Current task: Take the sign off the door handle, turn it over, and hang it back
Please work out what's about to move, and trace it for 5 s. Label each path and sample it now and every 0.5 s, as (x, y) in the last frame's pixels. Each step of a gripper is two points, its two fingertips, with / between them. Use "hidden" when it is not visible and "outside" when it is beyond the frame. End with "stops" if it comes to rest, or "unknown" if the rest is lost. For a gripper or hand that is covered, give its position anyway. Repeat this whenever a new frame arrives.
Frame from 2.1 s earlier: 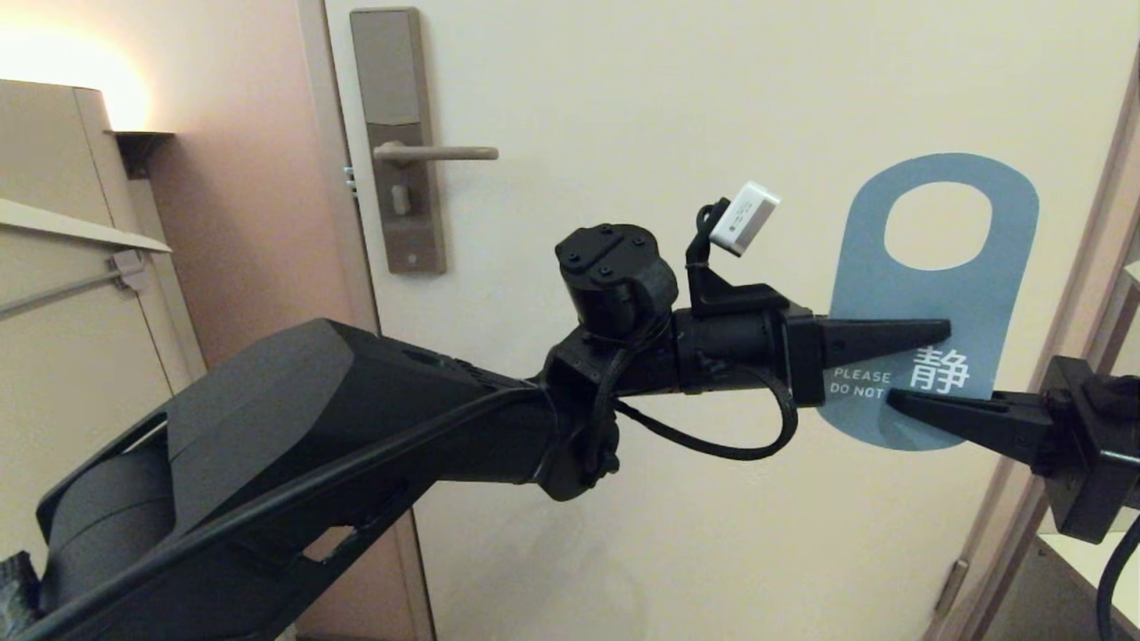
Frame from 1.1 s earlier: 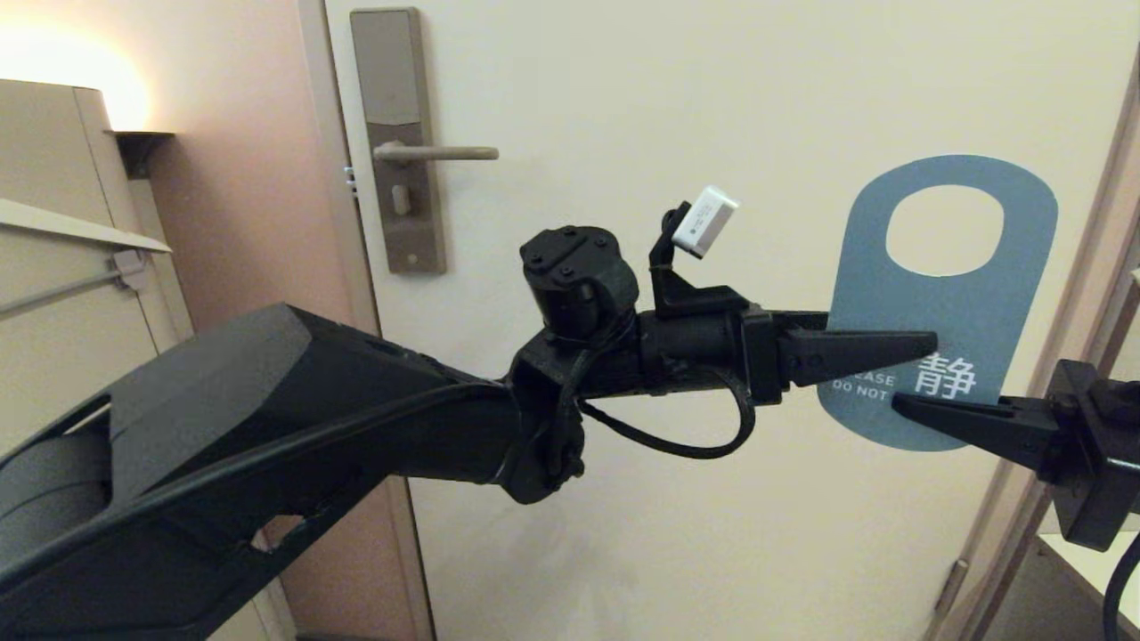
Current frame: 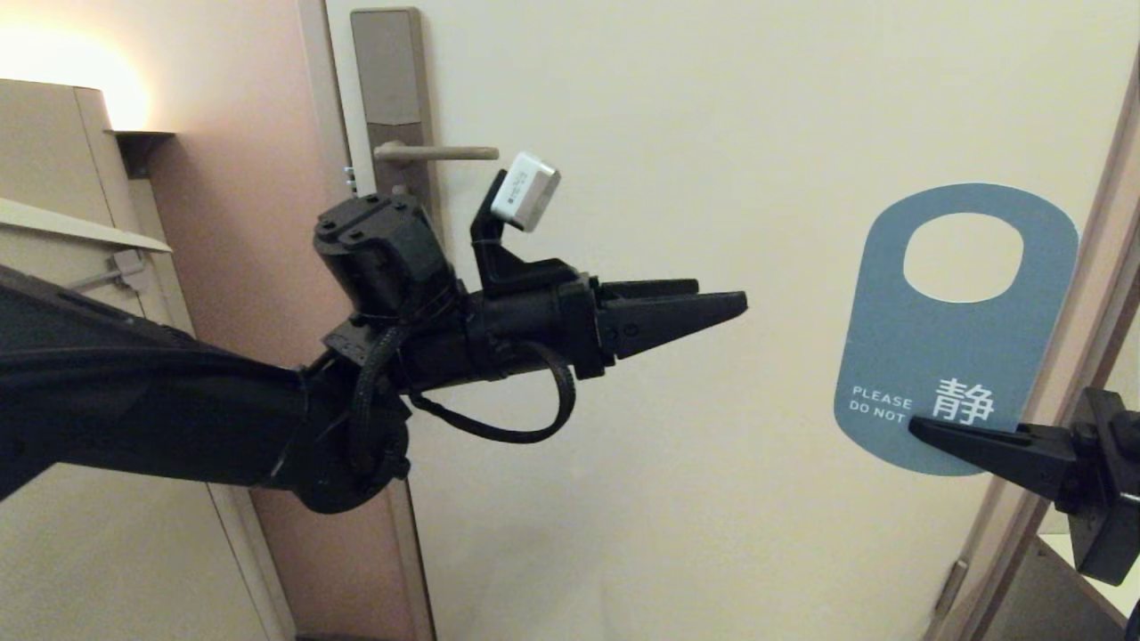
double-sided door hanger sign: (957, 329) (975, 334) (991, 344) (1023, 334) (1080, 336) (1111, 398) (1123, 475) (1126, 551) (1127, 600) (1130, 622) (1131, 628)
robot's left gripper: (687, 299)/(735, 317) (576, 271)/(592, 275) (482, 258)/(483, 258) (331, 286)/(332, 287) (228, 417)/(229, 418) (148, 607)/(150, 609) outside outside stops
robot's right gripper: (910, 419)/(911, 417) (927, 421)/(927, 420) (942, 426)/(943, 424) (972, 412)/(973, 411) (1032, 411)/(1034, 410) (1071, 475)/(1073, 474) (1113, 533)/(1115, 532) outside outside outside outside

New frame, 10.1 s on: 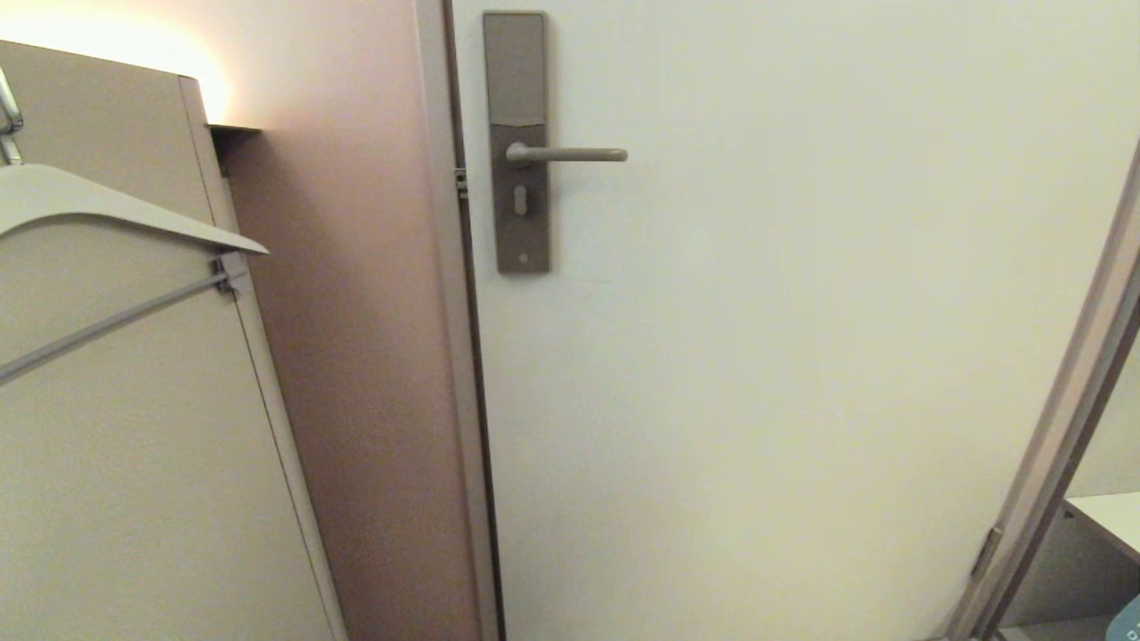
double-sided door hanger sign: (1128, 623) (1129, 618) (1132, 567) (1127, 406) (1074, 205) (919, 150) (809, 152) (733, 156) (699, 171) (666, 185) (647, 190)
robot's right gripper: outside outside outside outside (1033, 285)/(1035, 285) (886, 222)/(887, 222) (796, 224)/(797, 223) (726, 212)/(727, 212) (698, 228)/(700, 227) (665, 240)/(666, 239) (653, 233)/(655, 233)

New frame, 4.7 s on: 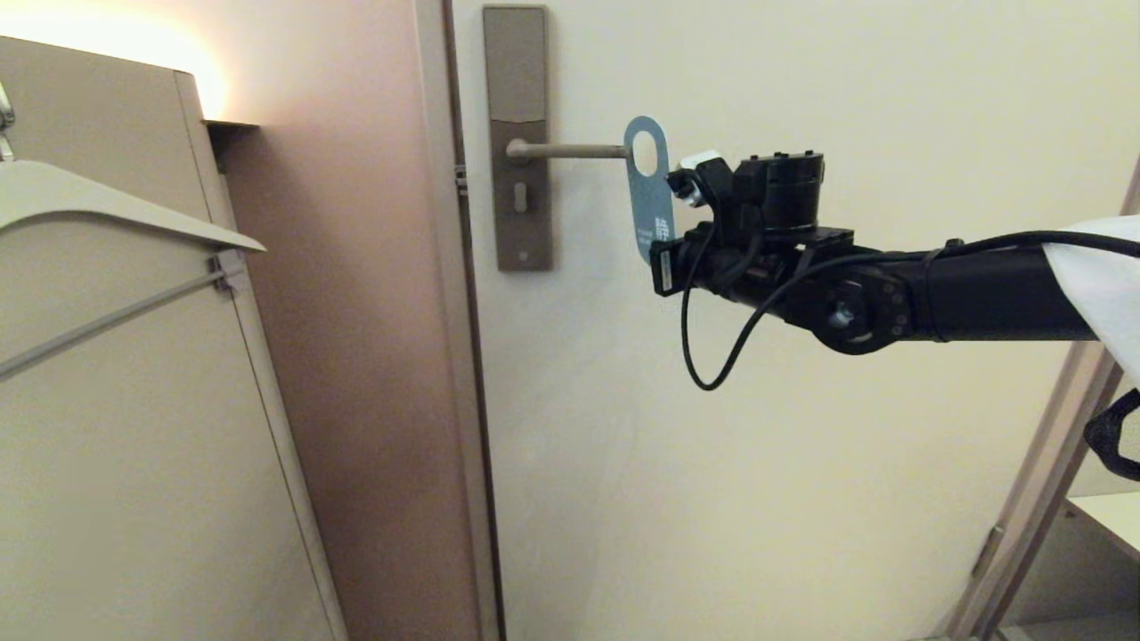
double-sided door hanger sign: (650, 192) (644, 187) (615, 191) (584, 196) (568, 203) (560, 205) (547, 208) stops
robot's right gripper: (657, 241)/(659, 241) (650, 234)/(651, 234) (627, 240)/(629, 240) (594, 242)/(595, 241) (563, 255)/(565, 255) (558, 257)/(560, 257) (539, 268)/(572, 255) (528, 271)/(587, 248) (541, 242)/(614, 217) (546, 219)/(625, 196) (555, 218)/(609, 202)

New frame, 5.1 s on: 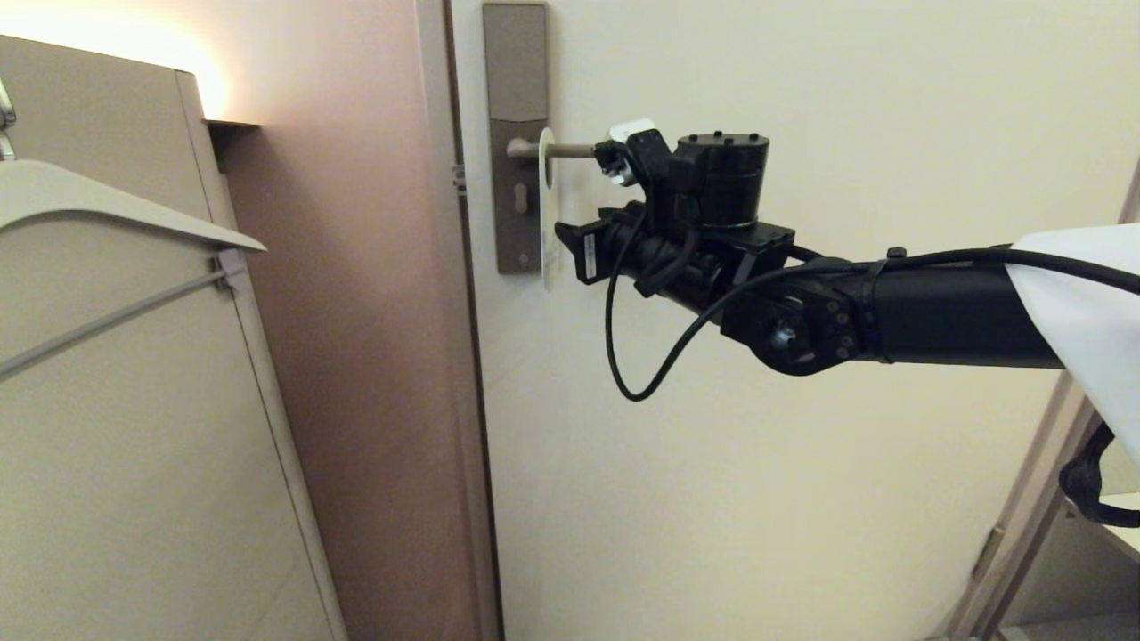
double-sided door hanger sign: (547, 208) (547, 208) (544, 208) (536, 208) (542, 208) (546, 208) (547, 208) (547, 208) (517, 208) stops
robot's right gripper: (561, 220)/(604, 207) (577, 204)/(579, 204) (544, 187)/(545, 187) (494, 188)/(495, 187) (520, 150)/(522, 149) (566, 153)/(567, 152) (570, 184)/(572, 183) (560, 205)/(561, 205) (516, 194)/(518, 193) (509, 208)/(510, 207) (520, 212)/(522, 211)

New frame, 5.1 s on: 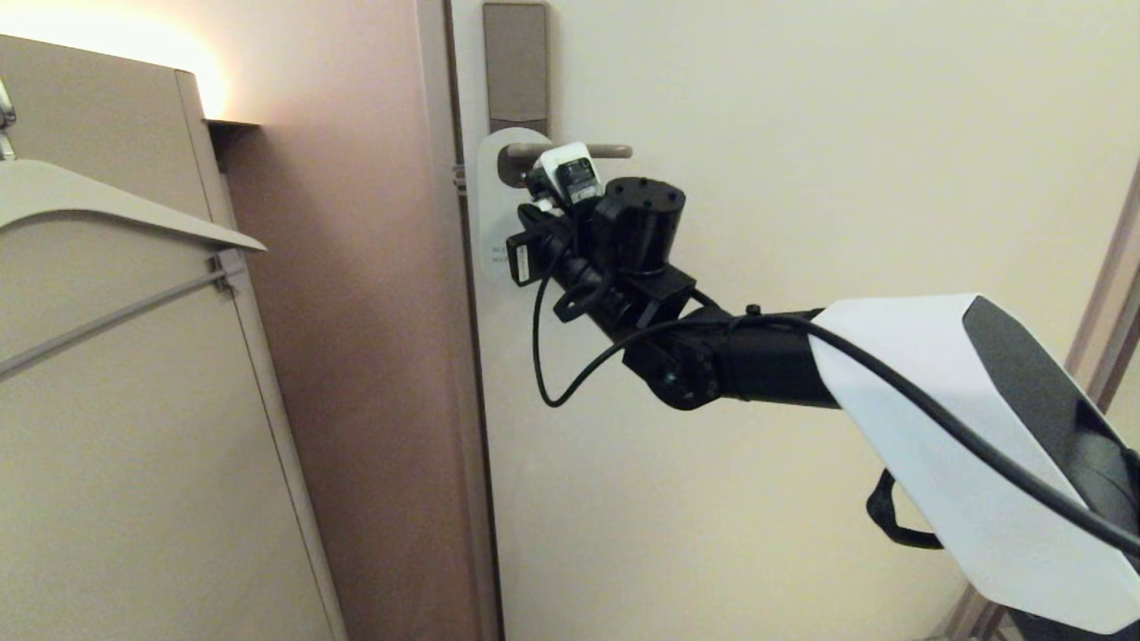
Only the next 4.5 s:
robot's right gripper: (525, 203)/(527, 203) (594, 168)/(595, 167) (760, 127)/(762, 126) (987, 178)/(990, 177) (1104, 439)/(1107, 439) (1138, 593)/outside outside outside stops

